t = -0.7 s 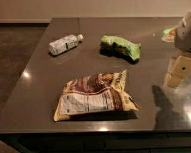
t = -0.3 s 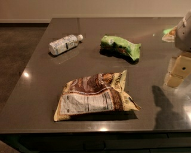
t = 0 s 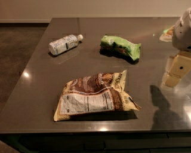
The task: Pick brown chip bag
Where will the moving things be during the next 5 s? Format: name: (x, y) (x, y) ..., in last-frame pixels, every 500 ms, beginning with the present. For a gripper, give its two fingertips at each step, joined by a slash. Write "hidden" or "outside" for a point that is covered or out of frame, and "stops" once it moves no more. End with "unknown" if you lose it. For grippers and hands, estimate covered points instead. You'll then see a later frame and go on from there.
brown chip bag: (95, 96) (95, 96) (95, 96) (95, 96) (95, 96) (95, 96) (96, 94) (97, 89) (96, 79) (94, 67) (90, 53)
robot gripper: (164, 89)/(160, 39) (148, 91)/(141, 43) (134, 100)/(122, 51) (123, 110)/(107, 61) (116, 114)/(98, 68) (115, 113)/(99, 73) (113, 104)/(104, 79) (113, 91)/(109, 82) (113, 76)/(111, 70) (113, 61)/(112, 56) (113, 48)/(112, 43)

